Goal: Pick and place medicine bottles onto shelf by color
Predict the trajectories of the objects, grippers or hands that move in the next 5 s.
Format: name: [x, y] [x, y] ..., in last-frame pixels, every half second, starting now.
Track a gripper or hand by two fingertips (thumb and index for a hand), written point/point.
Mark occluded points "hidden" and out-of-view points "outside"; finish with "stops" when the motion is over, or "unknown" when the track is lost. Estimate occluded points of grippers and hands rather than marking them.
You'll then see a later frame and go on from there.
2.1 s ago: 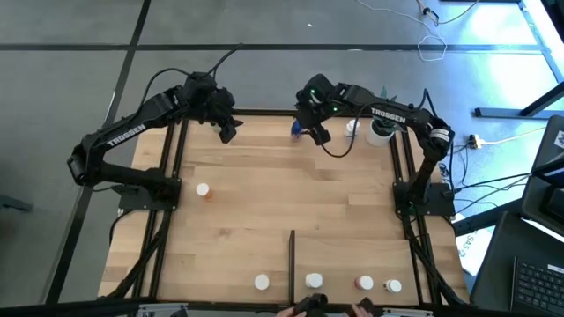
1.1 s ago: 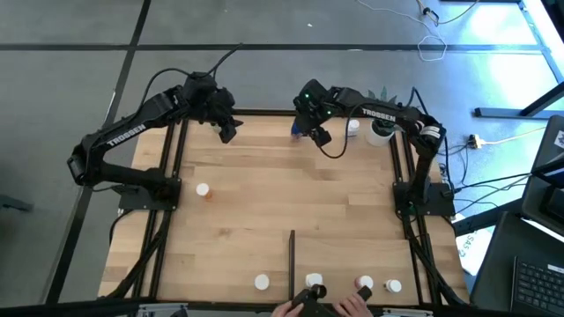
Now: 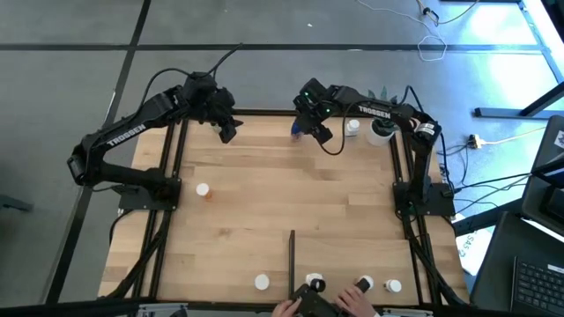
hand on the right: [335, 299]/[340, 292] [331, 303]/[334, 296] [325, 297]/[325, 289] [322, 291]/[322, 283] [321, 288]/[320, 281] stops

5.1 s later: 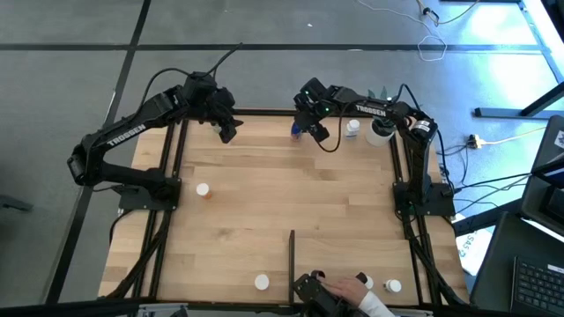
hand on the right: [321, 284]/[318, 277] [322, 285]/[319, 277] [323, 285]/[320, 277] [324, 285]/[322, 278] [334, 287]/[325, 277] [338, 288]/[326, 276] [335, 289]/[324, 278] [335, 292]/[324, 281] [332, 294]/[323, 283] [328, 296]/[321, 285] [326, 297]/[320, 287]

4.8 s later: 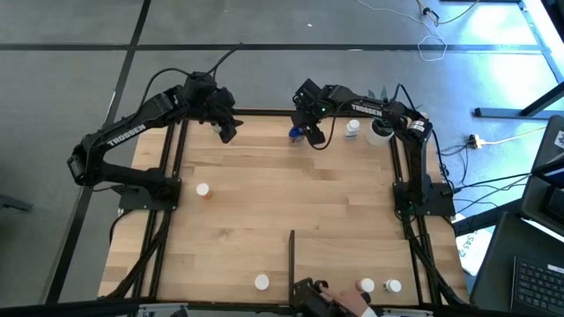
blue-capped bottle: [296, 136] [296, 136] [296, 136] [297, 133] [300, 120] [311, 122] [322, 124] [332, 145] [341, 178] [348, 204] hidden
white-capped pill bottle: [262, 282] [256, 277] [251, 274] stops
hand on the right: [326, 297]/[320, 287] [325, 297]/[319, 287] [324, 297]/[319, 287] [328, 296]/[322, 287] [339, 299]/[333, 289] outside outside outside outside outside outside
robot's left gripper: [239, 113]/[244, 122] [239, 113]/[244, 122] [239, 113]/[244, 122] [239, 113]/[244, 122] [239, 113]/[244, 122] [239, 113]/[244, 122] [244, 118]/[247, 127] [254, 135]/[253, 145] [265, 151]/[262, 162] [266, 172]/[263, 184] [266, 180]/[260, 192]
robot's right gripper: [300, 135]/[297, 124] [301, 139]/[297, 128] [301, 137]/[298, 129] [301, 134]/[298, 126] [305, 123]/[304, 114] [311, 116]/[311, 107] [324, 126]/[324, 115] [336, 147]/[338, 136] [345, 187]/[346, 175] [354, 215]/[356, 203] [370, 232]/[373, 220]

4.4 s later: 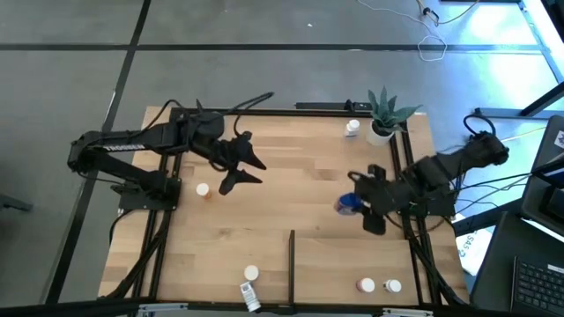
blue-capped bottle: [348, 204] hidden hidden [379, 242] [382, 247] [387, 252] [388, 256] stops
robot's left gripper: [266, 169]/[263, 181] [266, 179]/[261, 191] [265, 181]/[260, 193] [265, 181]/[260, 193] [268, 179]/[262, 192] [268, 178]/[263, 191] [269, 178]/[264, 191] [269, 178]/[264, 190] [269, 178]/[264, 191] [268, 178]/[263, 191] [248, 199]/[244, 210]
robot's right gripper: [352, 210]/[354, 198] [368, 228]/[371, 216] [376, 248]/[379, 235] [389, 244]/[392, 232] [389, 253]/[392, 241] [394, 257]/[395, 245] [393, 260]/[394, 248] [393, 262]/[394, 247] [396, 265]/[396, 249] [385, 258]/[387, 242] [368, 234]/[372, 218]

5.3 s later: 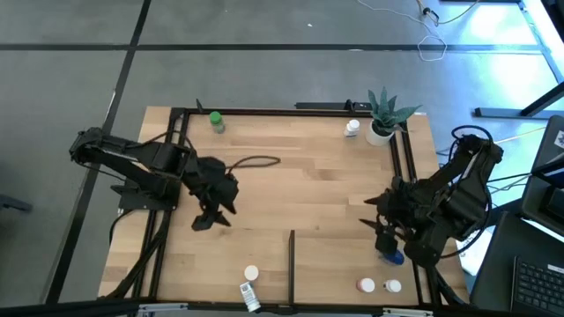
robot's left gripper: [235, 216]/[230, 227] [226, 230]/[222, 242] [224, 218]/[224, 230] [218, 186]/[224, 195] [213, 135]/[223, 139] [201, 134]/[210, 137] [191, 163]/[200, 170] [191, 176]/[199, 184] [195, 179]/[202, 187] [199, 180]/[204, 189] [201, 179]/[207, 188]
robot's right gripper: [360, 219]/[365, 202] [352, 201]/[358, 184] [348, 192]/[355, 176] [346, 187]/[354, 172] [344, 187]/[352, 172] [343, 188]/[351, 173] [341, 191]/[346, 175] [331, 208]/[326, 191] [329, 202]/[323, 185] stops

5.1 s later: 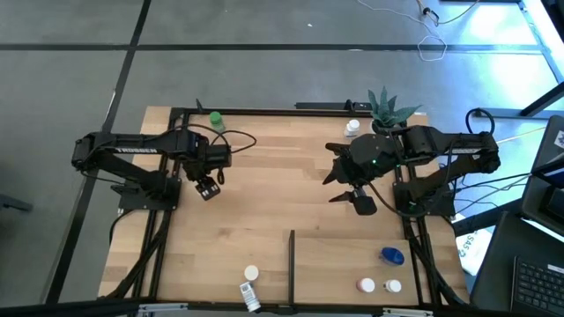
robot's left gripper: [201, 179]/[207, 188] [193, 179]/[201, 190] [187, 186]/[198, 196] [188, 198]/[199, 206] [195, 196]/[207, 203] [202, 189]/[213, 198] [204, 190]/[214, 198] [200, 194]/[211, 202] [194, 191]/[205, 198] [204, 187]/[215, 196] [217, 185]/[226, 195]

